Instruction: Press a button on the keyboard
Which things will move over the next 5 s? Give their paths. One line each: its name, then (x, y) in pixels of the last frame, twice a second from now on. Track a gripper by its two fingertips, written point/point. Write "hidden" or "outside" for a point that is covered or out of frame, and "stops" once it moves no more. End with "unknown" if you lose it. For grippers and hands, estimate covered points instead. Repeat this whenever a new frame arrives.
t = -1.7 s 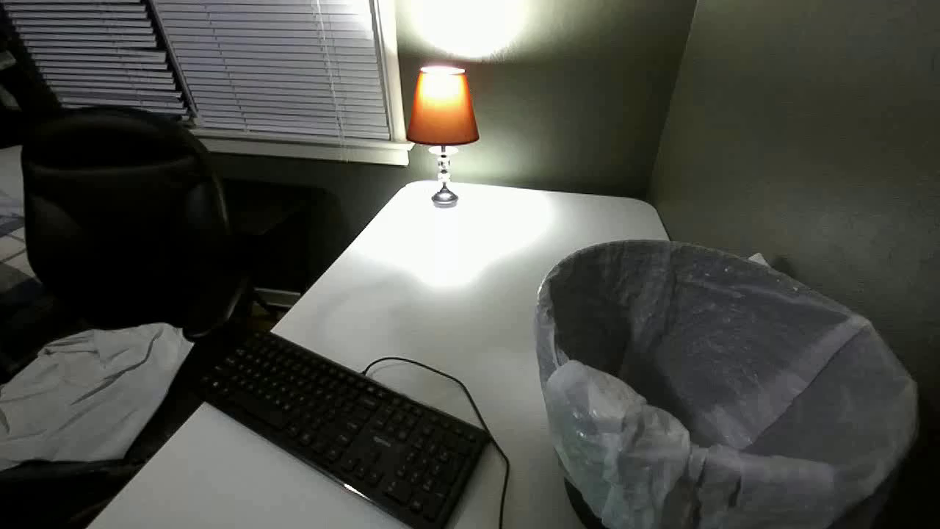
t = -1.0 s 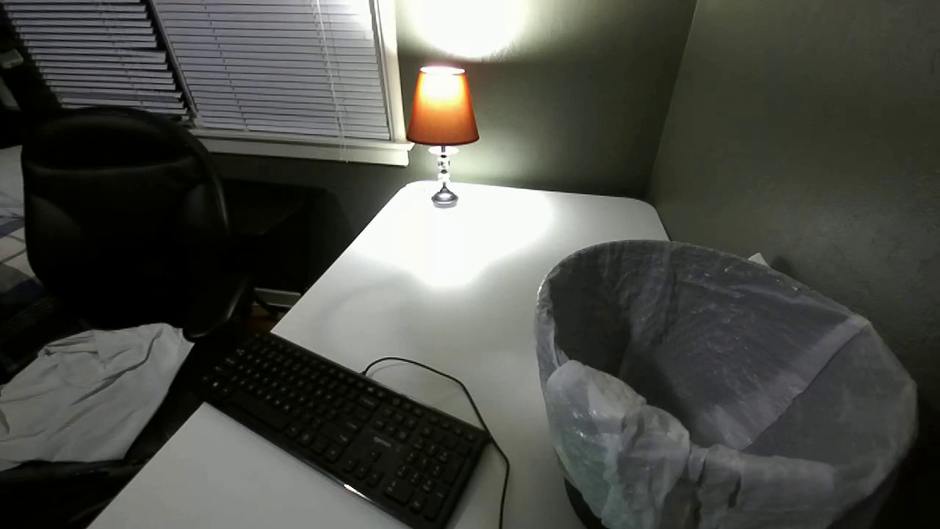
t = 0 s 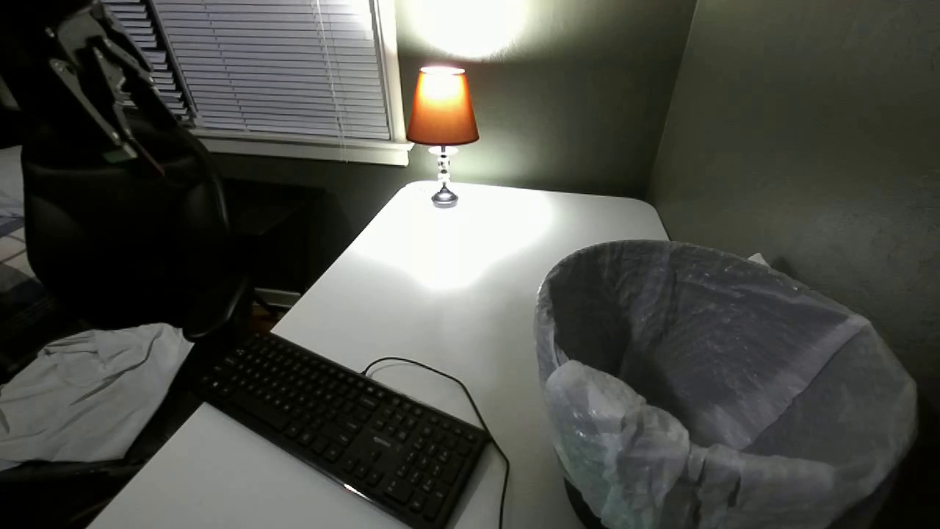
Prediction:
gripper: (157, 179)/(172, 133) (178, 249)/(218, 186) (195, 287)/(247, 216) (208, 306)/(266, 230) (259, 353)/(306, 300) (309, 367)/(317, 358) (328, 398)/(328, 397) (350, 433)/(350, 432) (372, 475)/(373, 474) (375, 496)/(376, 496) (379, 505)/(379, 504)

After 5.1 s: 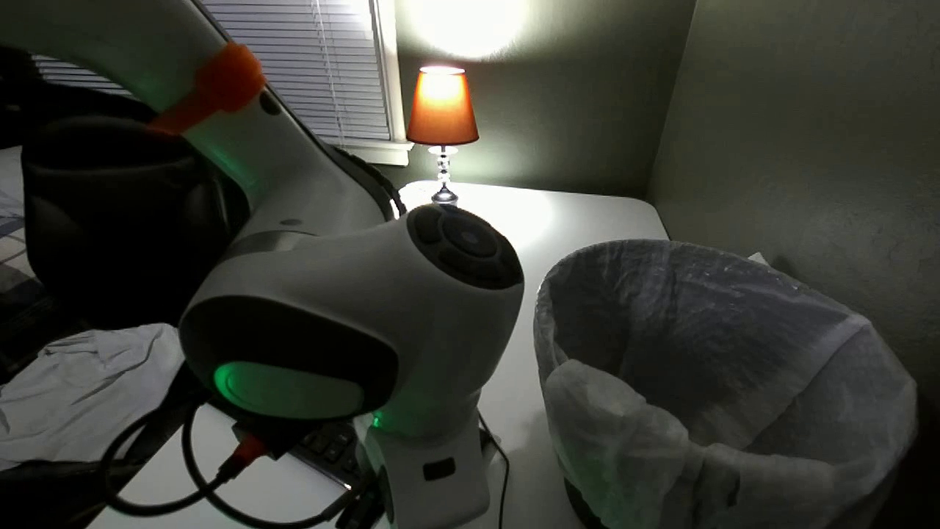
gripper: (379, 506)/(379, 505) (382, 502)/(383, 501) (388, 492)/(388, 491) (392, 490)/(393, 490) (395, 492)/(396, 491) (396, 494)/(396, 493) (396, 494)/(397, 493) (397, 491)/(398, 490) (401, 478)/(403, 473) (378, 475)/(400, 430) (371, 465)/(402, 395)

